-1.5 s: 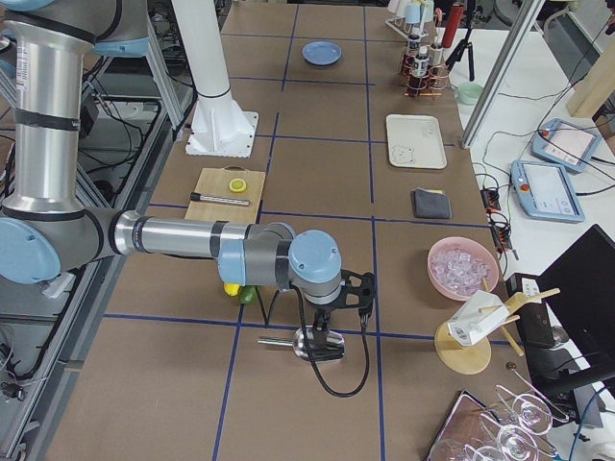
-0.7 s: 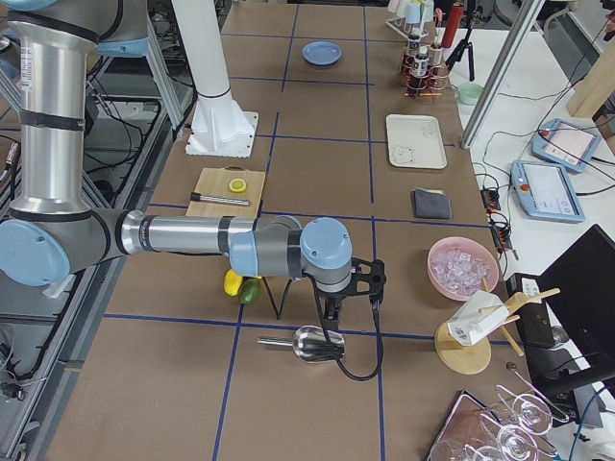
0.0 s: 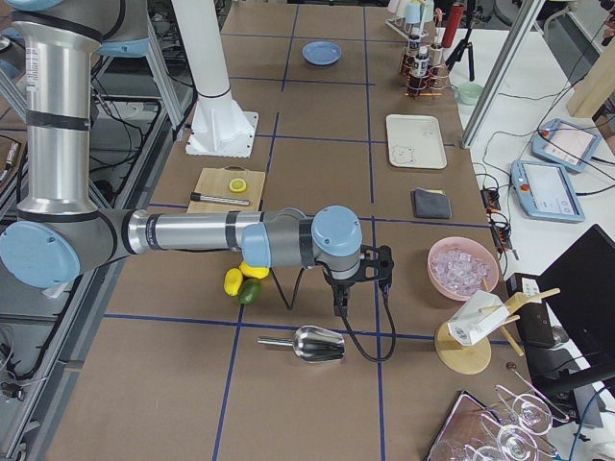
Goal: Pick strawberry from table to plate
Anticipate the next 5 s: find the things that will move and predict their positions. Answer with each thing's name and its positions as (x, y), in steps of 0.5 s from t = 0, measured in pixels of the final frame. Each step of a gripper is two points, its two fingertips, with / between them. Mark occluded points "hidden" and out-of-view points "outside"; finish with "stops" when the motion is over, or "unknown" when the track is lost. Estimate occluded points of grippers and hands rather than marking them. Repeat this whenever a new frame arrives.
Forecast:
blue plate: (322, 53) (322, 53) (322, 53) (322, 53) (322, 53) (322, 53) (320, 52) (320, 51) (337, 46) (335, 78) (332, 112)
robot's left gripper: outside/(331, 7) (330, 13)/(329, 19) (323, 29)/(323, 33) (321, 37)/(320, 42) (320, 40)/(319, 46) (319, 44)/(319, 47) (319, 46)/(318, 47) (319, 42)/(319, 42) (334, 38)/(334, 38) (337, 71)/(338, 71) (325, 104)/(326, 104)
robot's right gripper: (344, 272)/(343, 307) (345, 266)/(344, 300) (347, 261)/(347, 295) (347, 260)/(347, 294) (347, 260)/(347, 293) (347, 260)/(347, 294) (347, 260)/(347, 294) (347, 261)/(347, 294) (356, 252)/(358, 285) (355, 236)/(356, 267) (344, 229)/(343, 257)

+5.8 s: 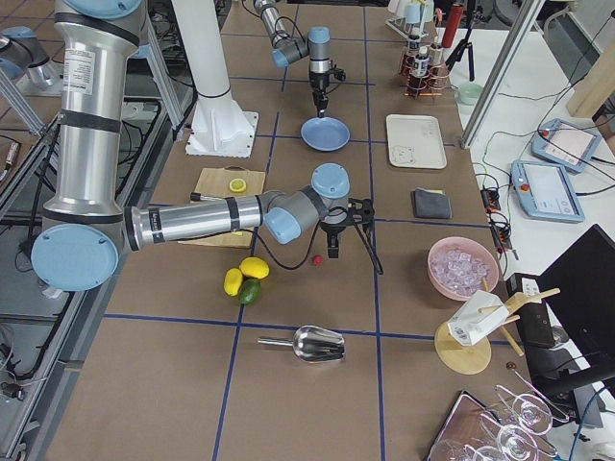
red strawberry: (317, 260) (317, 260) (317, 260) hidden hidden (318, 257) (329, 231) (344, 189) (337, 150) (331, 134) (328, 134)
robot's left gripper: (318, 119)/(319, 119) (323, 103)/(327, 108) (328, 89)/(333, 96) (329, 88)/(334, 95) (329, 89)/(335, 95) (330, 89)/(335, 96) (330, 89)/(336, 95) (343, 77)/(347, 84) (357, 58)/(358, 67) (361, 40)/(360, 51) (363, 32)/(361, 43)
robot's right gripper: (335, 226)/(334, 253) (330, 230)/(329, 256) (318, 236)/(318, 261) (317, 241)/(318, 264) (318, 247)/(318, 268) (317, 253)/(317, 266) (323, 235)/(324, 243) (345, 182)/(346, 189) (342, 136)/(341, 142) (330, 134)/(330, 140) (328, 130)/(327, 136)

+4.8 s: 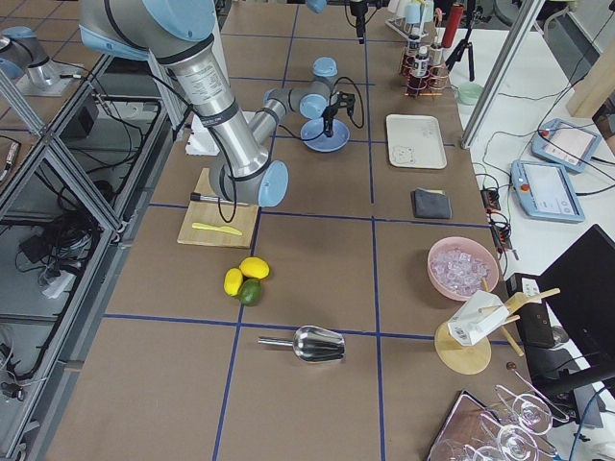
robot's left gripper: (362, 35)/(361, 45) (363, 31)/(361, 42) (363, 31)/(361, 42) (363, 31)/(361, 42) (364, 25)/(362, 36) (363, 5)/(359, 15) outside/(354, 3) outside/(351, 3) outside/(346, 4) outside/(342, 6) outside/(341, 5)
robot's right gripper: (329, 132)/(329, 137) (327, 131)/(327, 136) (326, 133)/(325, 138) (326, 126)/(325, 139) (335, 113)/(333, 130) (346, 133)/(350, 150) (355, 194)/(366, 216) (356, 259)/(366, 289) (356, 284)/(365, 317) (342, 298)/(347, 333) (333, 303)/(336, 339)

